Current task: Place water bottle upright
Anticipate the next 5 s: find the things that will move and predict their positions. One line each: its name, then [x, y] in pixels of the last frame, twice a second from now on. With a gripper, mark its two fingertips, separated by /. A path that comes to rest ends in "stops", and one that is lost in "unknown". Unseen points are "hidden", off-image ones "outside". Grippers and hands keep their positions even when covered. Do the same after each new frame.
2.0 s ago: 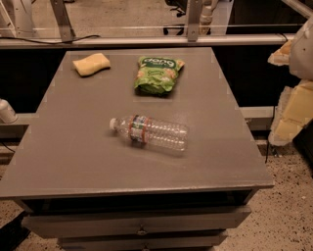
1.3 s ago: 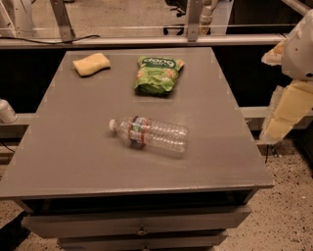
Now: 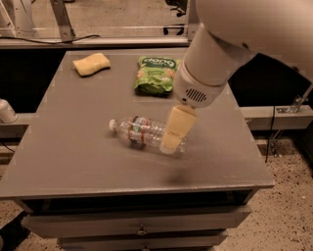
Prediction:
clear plastic water bottle: [150, 134] [150, 134] [150, 134] [150, 134] [151, 129] [151, 122] [152, 114] [155, 103] [158, 92] [159, 84] [157, 80]
robot gripper with yellow fingers: [166, 150]/[179, 74] [144, 156]/[159, 86] [130, 161]/[147, 96] [126, 160]/[141, 105] [126, 150]/[139, 107] [127, 136]/[138, 106] [129, 122]/[137, 104] [132, 106]/[140, 87] [136, 90]/[144, 70] [139, 77]/[147, 57] [141, 71]/[150, 53]

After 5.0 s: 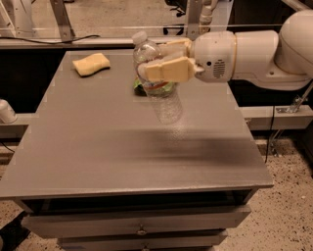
clear plastic water bottle: [157, 80] [162, 85] [165, 86] [168, 85] [172, 84] [176, 90] [178, 97] [179, 103] [179, 107] [181, 110] [182, 110]
robot gripper with yellow fingers: [141, 71]/[150, 53] [148, 78]/[157, 58] [154, 80]/[162, 60] [159, 80]/[167, 60] [163, 79]/[171, 60] [169, 86]/[176, 66] [172, 94]/[179, 73] [173, 100]/[180, 79] [174, 104]/[180, 83] [175, 106]/[183, 86] [179, 117]/[186, 83]

